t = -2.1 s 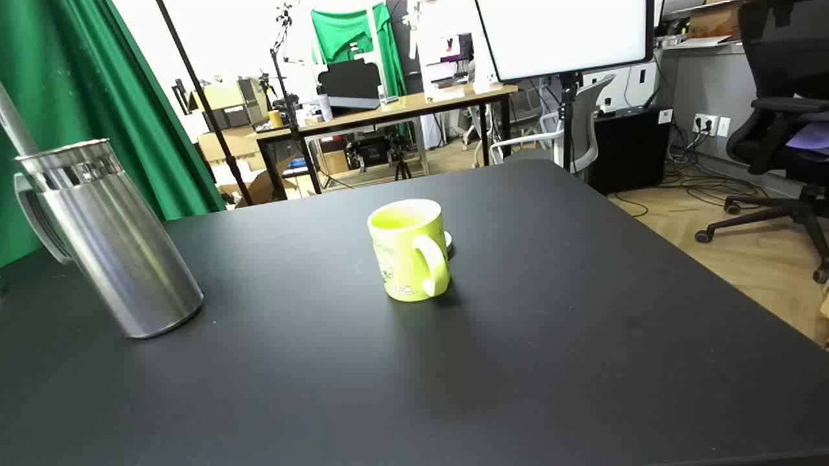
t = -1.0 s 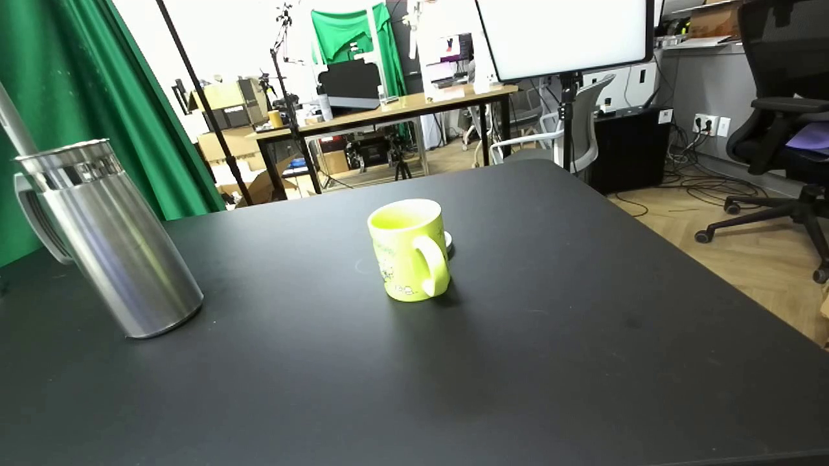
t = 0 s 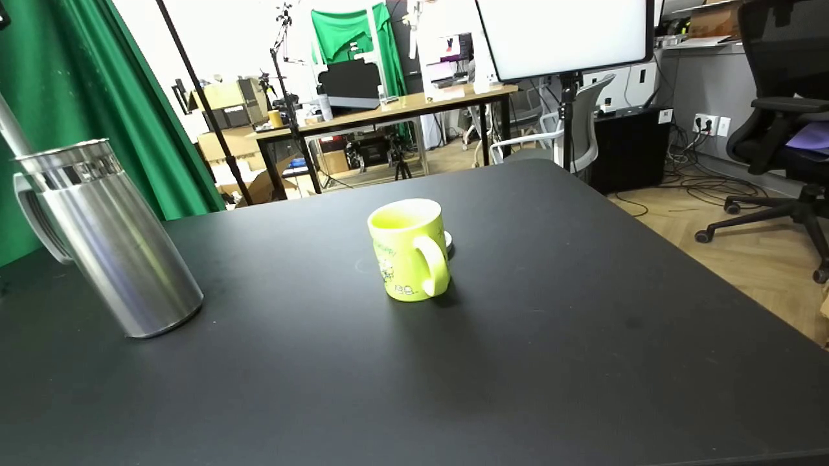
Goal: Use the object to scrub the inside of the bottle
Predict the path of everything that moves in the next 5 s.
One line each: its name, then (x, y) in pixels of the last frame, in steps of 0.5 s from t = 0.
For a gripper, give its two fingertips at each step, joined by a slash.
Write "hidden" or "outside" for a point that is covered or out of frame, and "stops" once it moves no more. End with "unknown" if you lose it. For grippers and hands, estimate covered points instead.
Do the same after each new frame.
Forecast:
stainless steel bottle with handle: (114, 239) (114, 239) (114, 239) (115, 238) (110, 237) (102, 239) (96, 242) stops
white-handled scrub brush: (48, 185) (47, 185) (55, 185) (68, 185) (70, 185) (59, 186) (38, 190) (35, 198) stops
black robot gripper: (0, 78)/(0, 73) outside (2, 78)/(3, 73) (17, 76)/(29, 72) (30, 75)/(42, 71) (27, 74)/(39, 70) outside (0, 96)/(43, 79) (0, 126)/(43, 110) outside outside

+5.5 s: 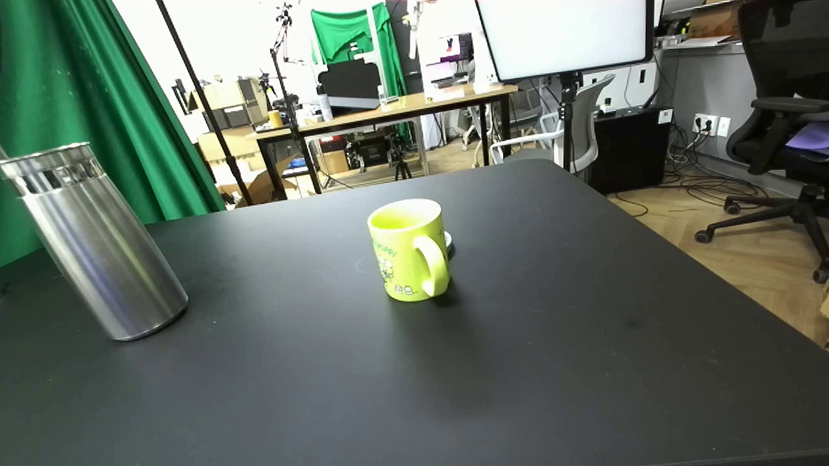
stainless steel bottle with handle: (96, 242) (93, 244) (87, 246) (76, 252) (59, 261) (36, 272) (16, 280) (8, 283) (2, 290) (0, 297) (0, 299)

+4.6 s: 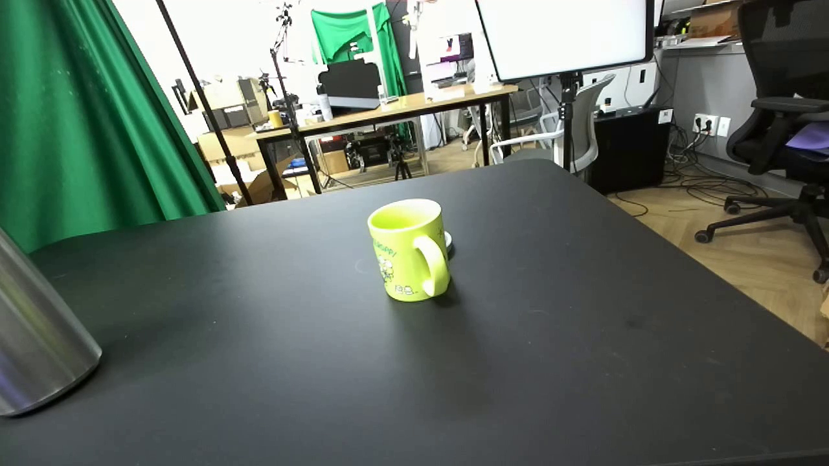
stainless steel bottle with handle: (0, 298) (0, 299) (0, 301) (0, 313) stops

